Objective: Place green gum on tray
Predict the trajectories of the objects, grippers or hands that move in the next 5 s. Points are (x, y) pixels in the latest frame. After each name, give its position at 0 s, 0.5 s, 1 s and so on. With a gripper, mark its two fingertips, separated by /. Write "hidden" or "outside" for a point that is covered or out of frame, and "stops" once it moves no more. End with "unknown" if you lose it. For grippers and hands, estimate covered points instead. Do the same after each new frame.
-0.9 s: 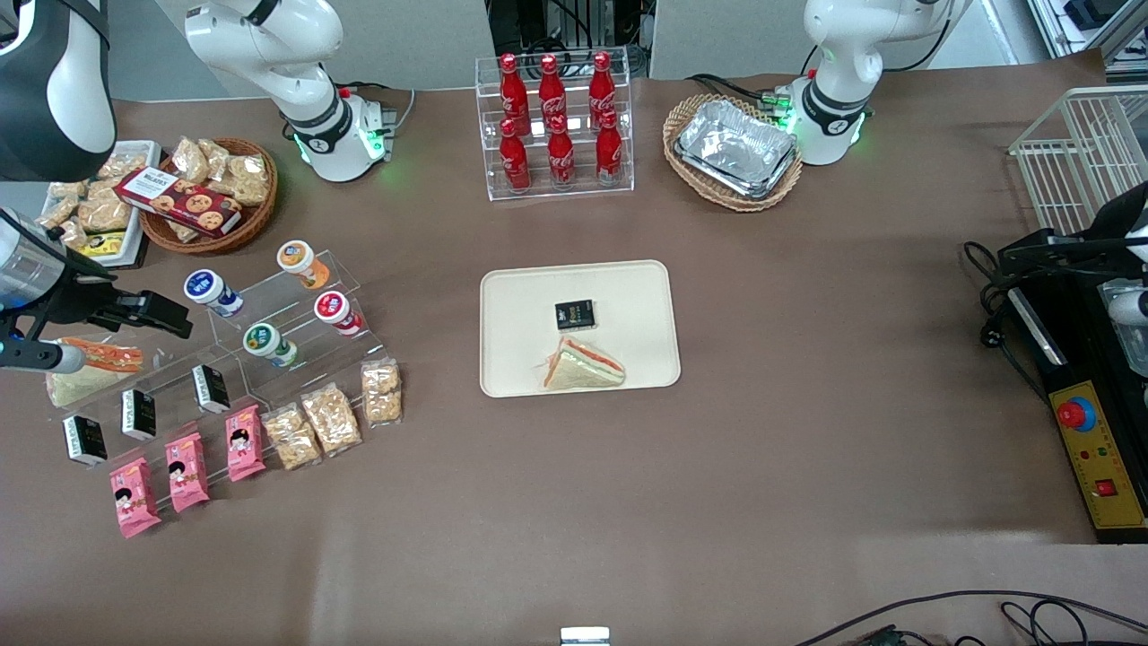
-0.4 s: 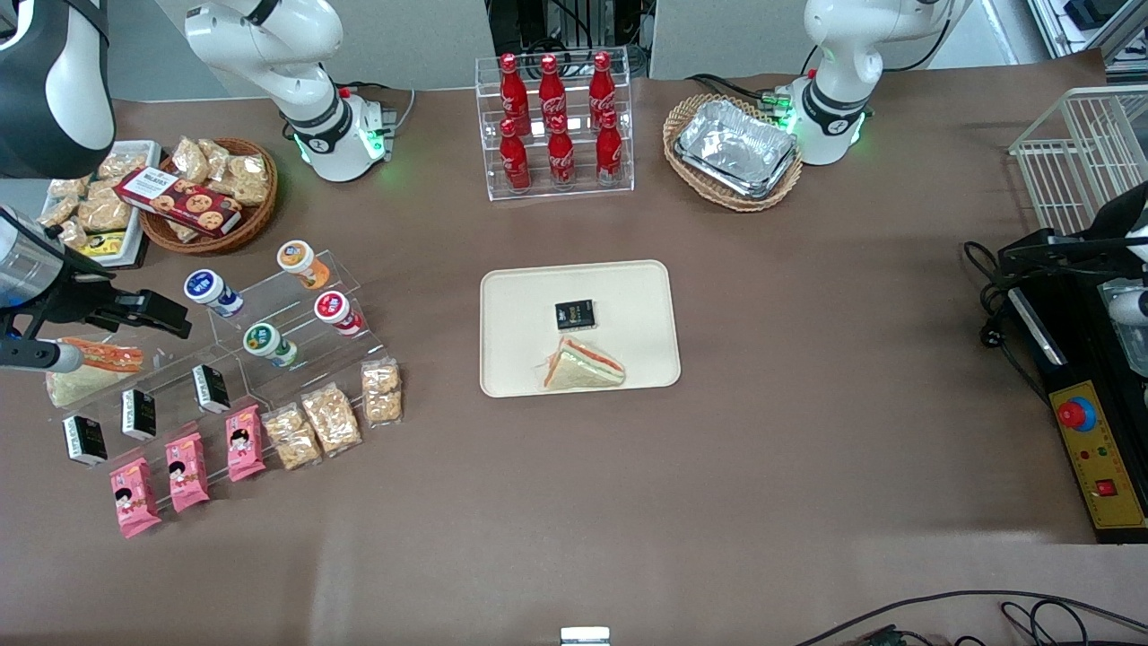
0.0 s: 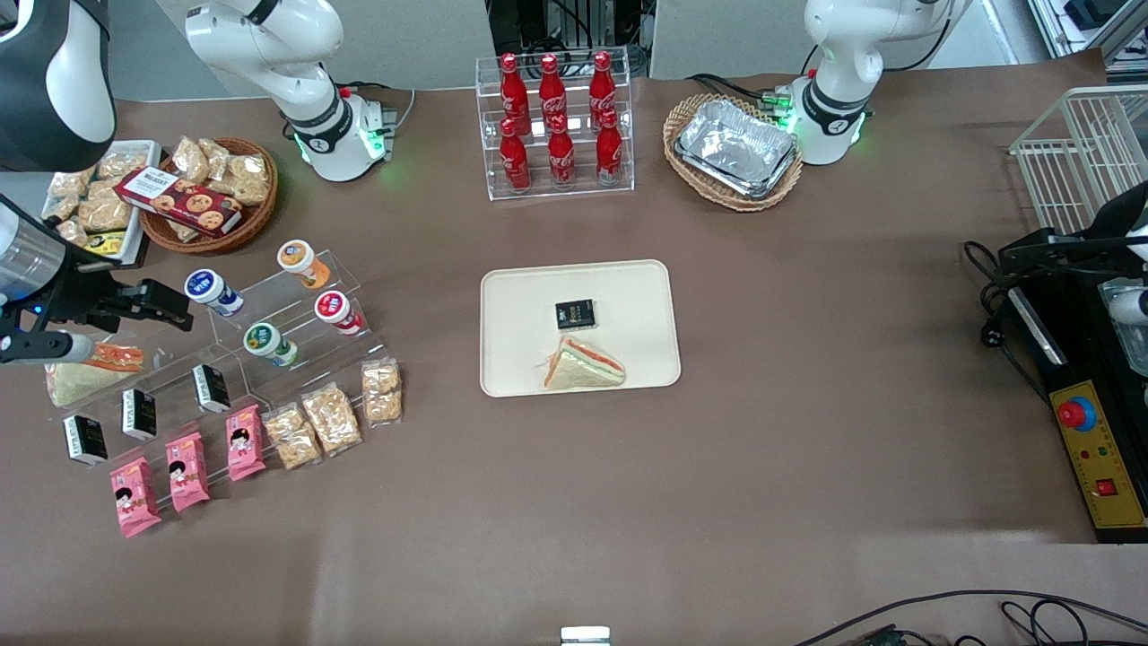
gripper: (122, 327)/(188, 325) (134, 284)/(198, 274) (130, 278)/(193, 265) (159, 316)/(216, 303) (209, 330)/(260, 319) (236, 333)/(284, 322) (243, 336)/(290, 324) (245, 342)/(293, 331) (249, 345)/(294, 334) (260, 345)/(288, 338) (243, 343)/(273, 336)

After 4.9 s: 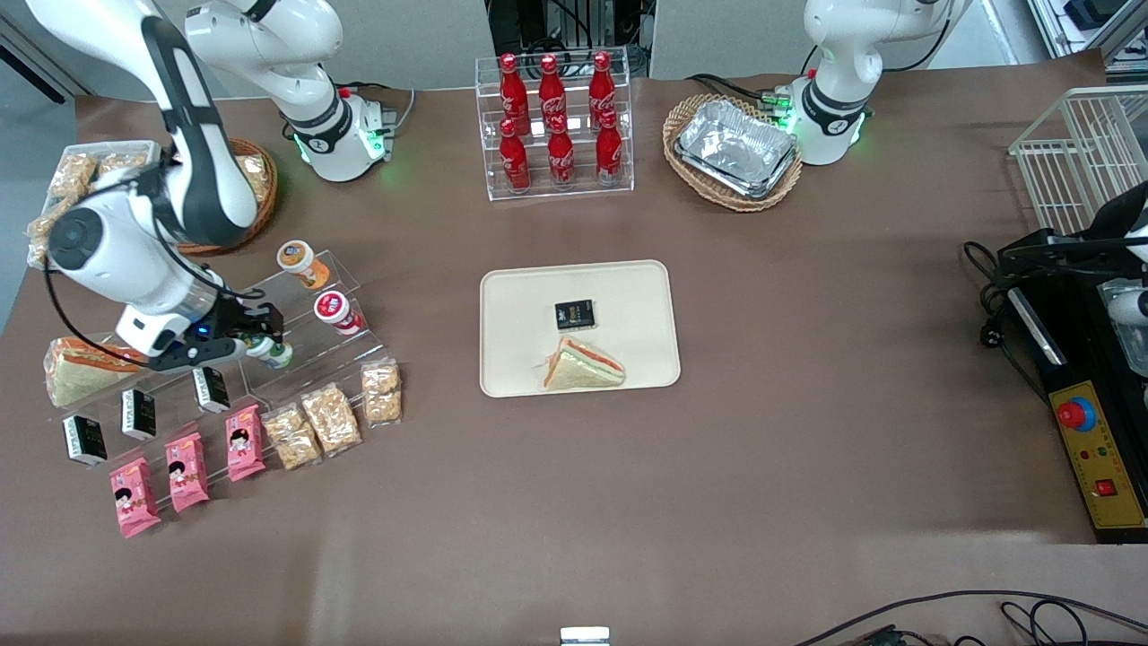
green-lidded gum bottle: (264, 348) (225, 317) (224, 287) (343, 270) (441, 280) (482, 287) (508, 288) (517, 289) stops
gripper: (250, 347)/(280, 339) (181, 310)/(216, 301) (195, 280)/(235, 271) (320, 249)/(360, 247) (429, 275)/(464, 276) (477, 289)/(507, 290) (499, 286)/(526, 287) (506, 286)/(532, 286) (501, 286)/(537, 288) (487, 288)/(532, 291) (407, 268)/(462, 274)

